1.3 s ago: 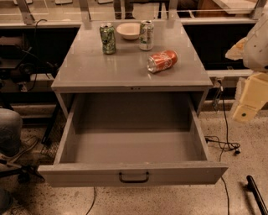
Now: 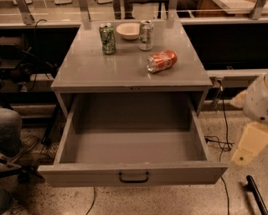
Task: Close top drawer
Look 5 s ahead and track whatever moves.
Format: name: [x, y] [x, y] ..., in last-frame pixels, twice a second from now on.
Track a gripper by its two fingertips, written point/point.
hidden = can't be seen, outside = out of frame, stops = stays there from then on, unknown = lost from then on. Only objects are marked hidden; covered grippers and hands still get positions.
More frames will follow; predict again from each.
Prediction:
grey drawer with black handle: [133, 138] [133, 138] [133, 138] [133, 138] [133, 138] [133, 136] [133, 129] [133, 126] [133, 119] [133, 114] [133, 107]
robot gripper with yellow fingers: [235, 163]/[231, 103] [233, 194]/[237, 133] [228, 210]/[237, 157] [218, 198]/[221, 178] [208, 191]/[209, 187] [195, 185]/[196, 182] [185, 176]/[186, 173] [178, 168]/[179, 165] [177, 165]/[178, 163] [170, 149]/[171, 147] [168, 146]/[169, 144]

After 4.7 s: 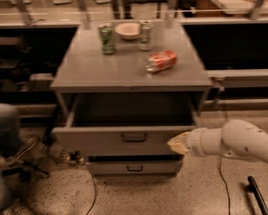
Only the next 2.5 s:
grey drawer with black handle: [133, 112] [133, 106] [133, 103] [133, 101] [132, 99] [132, 97]
robot gripper with yellow fingers: [167, 144]/[168, 142] [165, 141]/[166, 139] [157, 127]/[157, 124] [159, 125]/[159, 122] [160, 122]/[160, 120] [160, 121]/[160, 118]

